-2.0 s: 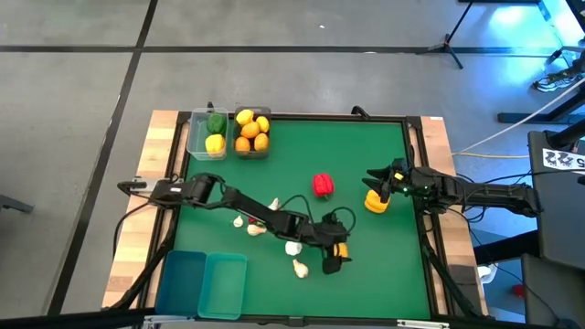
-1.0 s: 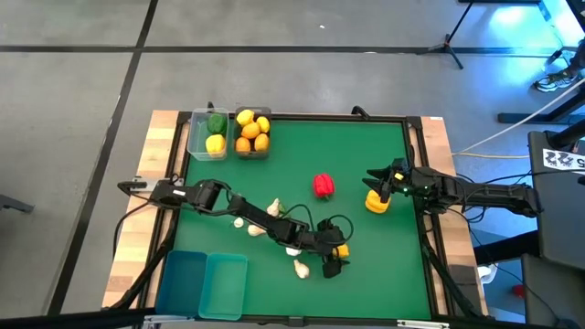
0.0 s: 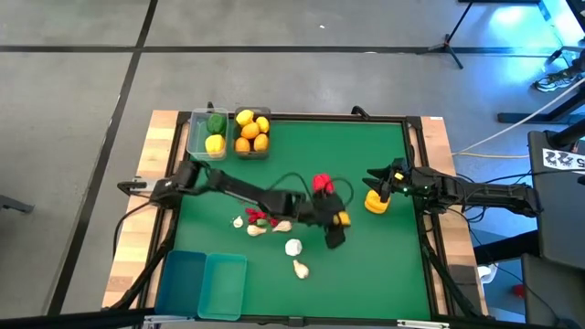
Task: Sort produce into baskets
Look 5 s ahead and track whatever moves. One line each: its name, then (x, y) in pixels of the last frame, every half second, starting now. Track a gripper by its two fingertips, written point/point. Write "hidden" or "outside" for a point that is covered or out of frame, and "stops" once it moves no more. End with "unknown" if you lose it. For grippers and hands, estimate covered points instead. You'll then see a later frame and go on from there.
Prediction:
yellow lemon: (342, 218) (299, 146) hidden hidden hidden (306, 129) stops
robot's left gripper: (345, 214)/(350, 227) (295, 140)/(305, 151) (255, 117)/(267, 123) (252, 110)/(267, 118) (287, 119)/(298, 129) (304, 109)/(318, 119) (299, 108)/(313, 113) (302, 121)/(316, 125) (307, 113)/(320, 122) (313, 114)/(324, 123) (265, 86)/(278, 96)
robot's right gripper: (362, 179)/(367, 171) (363, 177)/(368, 170) (363, 175)/(369, 168) (364, 171)/(371, 165) (364, 171)/(371, 165) (364, 171)/(371, 165) (364, 171)/(371, 166) (364, 171)/(370, 166) (364, 171)/(370, 166) (358, 168)/(363, 162) (323, 143)/(333, 132)

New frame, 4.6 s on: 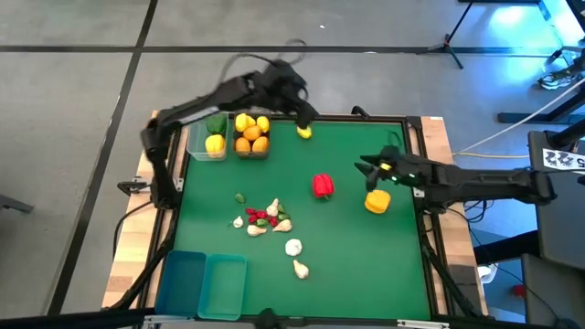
yellow lemon: (304, 131) (304, 131) (304, 131) (304, 131) (303, 128) (297, 118) (291, 105) (283, 96) (274, 104) (270, 105) (265, 110)
robot's left gripper: (307, 105)/(318, 114) (255, 85)/(268, 96) (230, 90)/(244, 103) (230, 89)/(243, 104) (230, 89)/(243, 103) (232, 85)/(245, 100) (239, 83)/(245, 97) (263, 98)/(259, 113) (266, 100)/(262, 115) stops
robot's right gripper: (354, 162)/(360, 156) (317, 138)/(328, 126) (297, 131)/(309, 118) (301, 136)/(313, 124) (304, 136)/(311, 128) (301, 135)/(305, 131) (295, 104)/(298, 98) (285, 105)/(286, 97) (276, 116)/(277, 107) (272, 116)/(273, 108) (267, 119)/(268, 111)

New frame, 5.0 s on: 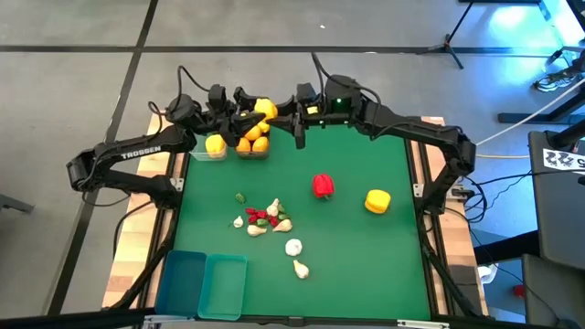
yellow lemon: (265, 110) (265, 110) (265, 109) (261, 107) (251, 107) (251, 119) stops
robot's left gripper: (268, 99)/(264, 114) (269, 101)/(266, 116) (269, 104)/(267, 113) (266, 99)/(266, 107) (250, 105)/(258, 110) (248, 114)/(260, 119) (258, 112)/(269, 120) stops
robot's right gripper: (267, 119)/(268, 111) (266, 119)/(268, 111) (266, 119)/(268, 111) (270, 130)/(273, 115) (283, 136)/(289, 120) (284, 137)/(290, 121) (342, 170)/(344, 154) (378, 196)/(383, 181) (374, 202)/(381, 181) (374, 209)/(380, 190) (370, 205)/(376, 192)

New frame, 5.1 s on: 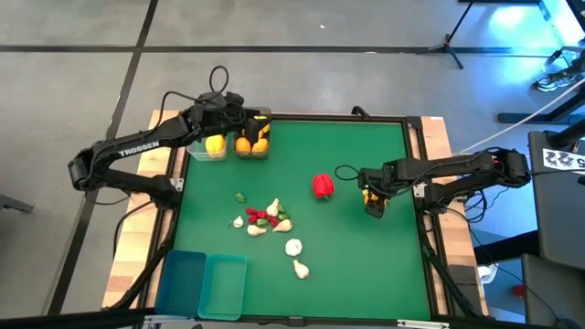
yellow bell pepper: (375, 197) (340, 176) (287, 145) (254, 212) (235, 191) (229, 135) (230, 118) (247, 85) (256, 76) (258, 80) (257, 82)
robot's left gripper: (260, 112)/(270, 120) (256, 107)/(266, 113) (240, 91)/(249, 97) (214, 83)/(221, 90) (208, 82)/(215, 88) (188, 77)/(195, 85) (206, 99)/(216, 105) (221, 87)/(228, 93) (245, 74)/(247, 83) (247, 73)/(249, 84) (250, 76)/(251, 88)
robot's right gripper: (370, 205)/(376, 192) (334, 176)/(341, 163) (281, 150)/(287, 136) (252, 221)/(246, 203) (234, 200)/(231, 181) (223, 139)/(227, 125) (227, 120)/(230, 106) (246, 86)/(249, 72) (252, 82)/(253, 68) (255, 86)/(255, 71) (254, 91)/(253, 75)

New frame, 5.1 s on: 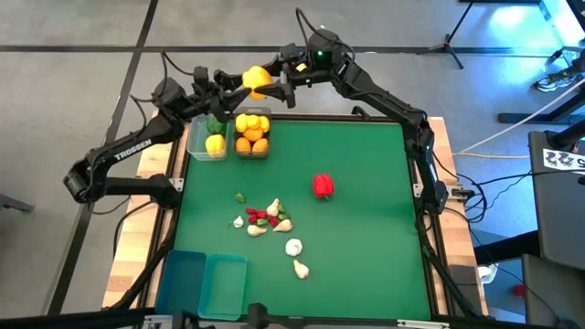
yellow bell pepper: (257, 82) (258, 85) (259, 86) (259, 86) (259, 86) (253, 88) (233, 104) (212, 119) (211, 132) stops
robot's left gripper: (250, 76)/(252, 88) (253, 78)/(256, 92) (257, 80)/(260, 95) (257, 80)/(260, 95) (253, 76)/(257, 88) (248, 72)/(253, 83) (221, 93)/(235, 95) (196, 112)/(213, 110) (188, 120)/(203, 111) (195, 126)/(209, 117) (198, 122)/(214, 116)
robot's right gripper: (254, 91)/(253, 76) (255, 95)/(253, 80) (256, 96)/(253, 81) (257, 99)/(256, 79) (262, 101)/(262, 82) (274, 102)/(275, 83) (285, 101)/(287, 83) (284, 102)/(287, 84) (285, 104)/(286, 86) stops

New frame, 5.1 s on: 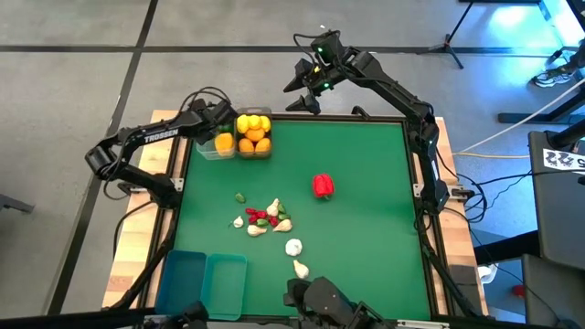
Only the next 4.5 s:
robot's left gripper: (197, 120)/(213, 114) (203, 120)/(221, 116) (203, 118)/(223, 114) (210, 115)/(230, 111) (210, 139)/(231, 135) (210, 136)/(230, 131) (205, 131)/(226, 127) (207, 118)/(227, 115) (213, 129)/(233, 127) (212, 131)/(232, 130)

